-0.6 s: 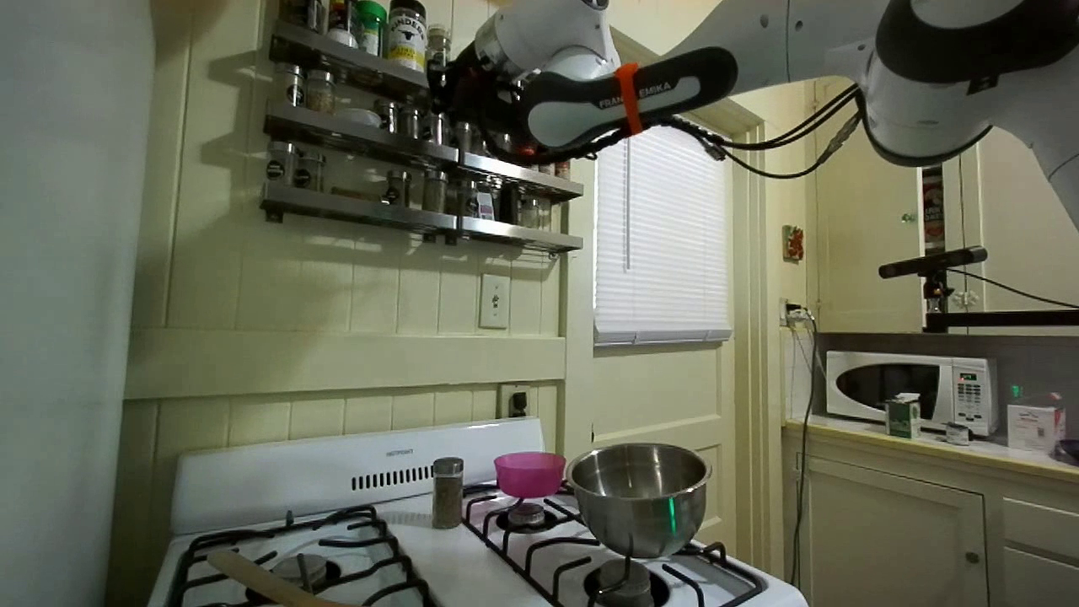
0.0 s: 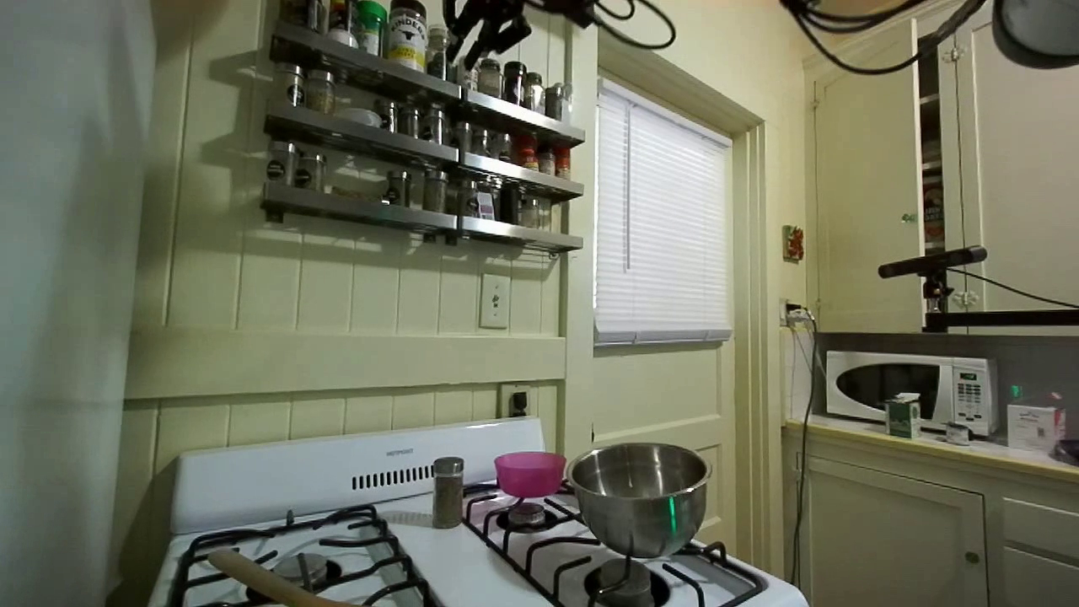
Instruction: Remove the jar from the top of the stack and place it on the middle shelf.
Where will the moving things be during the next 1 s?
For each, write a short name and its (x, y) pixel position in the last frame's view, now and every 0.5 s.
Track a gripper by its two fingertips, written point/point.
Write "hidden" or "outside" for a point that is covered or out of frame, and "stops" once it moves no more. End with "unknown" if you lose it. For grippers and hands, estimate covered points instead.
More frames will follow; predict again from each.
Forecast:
gripper: (467, 66)/(451, 59) (613, 37)/(567, 13) (684, 95)/(629, 76)

